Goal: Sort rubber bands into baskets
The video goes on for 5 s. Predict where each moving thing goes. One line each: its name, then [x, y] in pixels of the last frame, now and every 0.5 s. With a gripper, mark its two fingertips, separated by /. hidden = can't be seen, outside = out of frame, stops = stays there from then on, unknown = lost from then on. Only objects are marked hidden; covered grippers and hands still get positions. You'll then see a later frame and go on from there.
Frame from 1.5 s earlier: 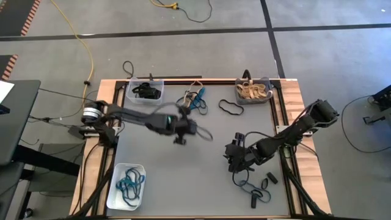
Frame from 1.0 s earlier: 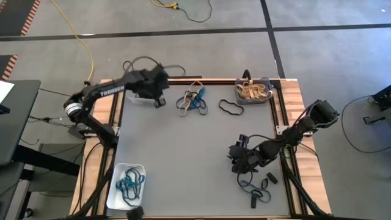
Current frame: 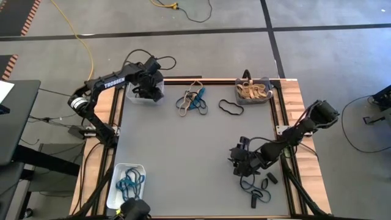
short black rubber band: [257, 193] [257, 193] [257, 193] [257, 193] [257, 193] [252, 188] [242, 177] [232, 167] [227, 161] [224, 156] [221, 153]
robot's left gripper: [155, 90]/[158, 94] [174, 104]/[175, 109] [195, 121]/[195, 127] [208, 145]/[207, 152] [210, 150]/[209, 156] [212, 150]/[211, 156] [213, 150]/[212, 156] [222, 161]/[219, 168] [223, 155]/[222, 162] [222, 153]/[222, 154] [222, 153]/[222, 153]
robot's right gripper: [228, 159]/[229, 151] [232, 171]/[232, 163] [248, 181]/[248, 172] [259, 193]/[259, 186] [258, 195]/[258, 190] [256, 196]/[257, 192] [253, 192]/[253, 192] [235, 170]/[235, 170] [223, 157]/[223, 157] [222, 154]/[222, 154] [222, 157]/[223, 151]

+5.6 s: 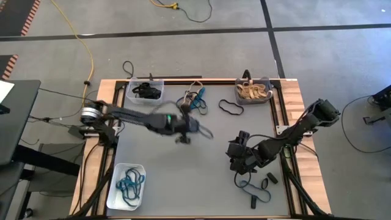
robot's left gripper: [195, 120]/[195, 120] [151, 91]/[151, 91] [136, 88]/[136, 88] [133, 90]/[136, 93] [146, 91]/[150, 95] [176, 106]/[177, 112] [194, 124]/[193, 132] [201, 141]/[200, 148] [204, 142]/[203, 149] [207, 141]/[206, 148] [210, 138]/[210, 145]
robot's right gripper: [226, 152]/[229, 142] [226, 153]/[229, 143] [226, 154]/[229, 143] [226, 154]/[229, 143] [227, 154]/[229, 144] [247, 170]/[249, 159] [268, 186]/[271, 175] [265, 182]/[267, 171] [262, 177]/[262, 177] [247, 162]/[247, 162] [233, 142]/[233, 142]

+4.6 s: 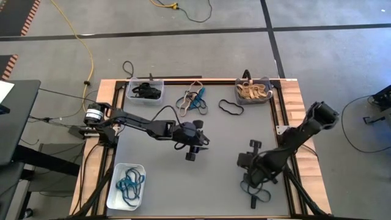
short black rubber band: hidden hidden [214, 136] [211, 133] [209, 133] [208, 133] hidden hidden [149, 90] hidden hidden
robot's left gripper: [209, 141]/[208, 148] [210, 137]/[209, 144] [209, 135]/[209, 142] [209, 128]/[210, 137] [208, 129]/[209, 135] [208, 132]/[208, 132] [195, 115]/[195, 115] [157, 90]/[157, 90] [140, 90]/[140, 90] [138, 88]/[142, 92] [150, 91]/[155, 95]
robot's right gripper: [243, 157]/[243, 157] [228, 140]/[228, 139] [217, 133]/[217, 133] [214, 129]/[214, 129] [212, 129]/[212, 129] [212, 131]/[212, 130] [215, 135]/[219, 127] [221, 142]/[225, 133] [222, 142]/[225, 133] [222, 145]/[226, 137] [228, 151]/[231, 142]

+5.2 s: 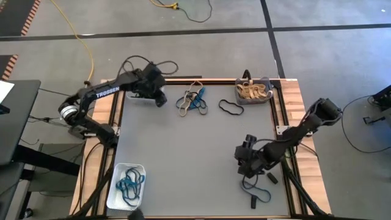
short black rubber band: [272, 178] hidden hidden hidden hidden hidden [227, 161] [221, 159] [218, 158] [217, 157] hidden
robot's left gripper: [162, 93]/[165, 98] [191, 114]/[192, 121] [204, 137]/[203, 144] [207, 141]/[207, 148] [207, 141]/[207, 148] [211, 142]/[210, 149] [217, 154]/[214, 161] [218, 153]/[215, 159] [218, 155]/[216, 160] [218, 156]/[217, 160] [217, 159]/[217, 159]
robot's right gripper: [235, 157]/[237, 148] [261, 172]/[264, 163] [274, 182]/[278, 173] [269, 181]/[274, 173] [271, 176]/[272, 174] [256, 171]/[256, 171] [230, 164]/[230, 164] [219, 162]/[219, 161] stops

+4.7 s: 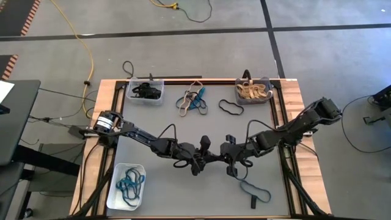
short black rubber band: [217, 158] hidden hidden hidden [150, 89] [147, 90] [143, 91] hidden [139, 92] stops
robot's left gripper: [217, 157]/[217, 159] [217, 159]/[217, 159] [205, 140]/[205, 140] [173, 104]/[173, 104] [142, 84]/[142, 84] [135, 84]/[135, 85] [134, 77]/[137, 80] [161, 91]/[163, 95] [191, 121]/[191, 127] [203, 152]/[202, 157] [214, 165]/[213, 171]
robot's right gripper: [217, 160]/[217, 160] [216, 160]/[216, 157] [219, 157]/[220, 145] [221, 152]/[223, 141] [221, 152]/[223, 141] [220, 152]/[222, 141] [220, 153]/[223, 142] [225, 165]/[226, 154] [247, 197]/[245, 186] [257, 208]/[253, 196] [256, 213]/[252, 201]

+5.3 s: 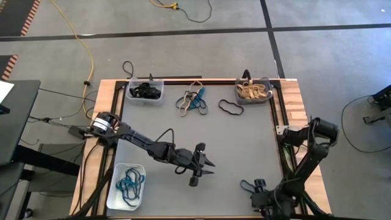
short black rubber band: [254, 201] [254, 201] [240, 192] [218, 178] [210, 164] [202, 148] [195, 142] [189, 139] [183, 136] [181, 135] hidden
robot's left gripper: [215, 167]/[214, 173] [214, 168]/[213, 174] [214, 168]/[213, 174] [216, 165]/[214, 170] [216, 154]/[215, 160] [198, 123]/[198, 127] [178, 112]/[179, 116] [175, 119]/[175, 122] [179, 125]/[179, 129] [183, 129]/[184, 137] [183, 132]/[183, 133]
robot's right gripper: [254, 211]/[251, 199] [255, 203]/[254, 200] [241, 194]/[241, 193] [215, 180]/[215, 179] [207, 166]/[207, 165] [201, 151]/[200, 150] [190, 130]/[190, 130] [182, 134]/[181, 129] [187, 141]/[185, 130] [191, 147]/[189, 136] [193, 149]/[191, 138]

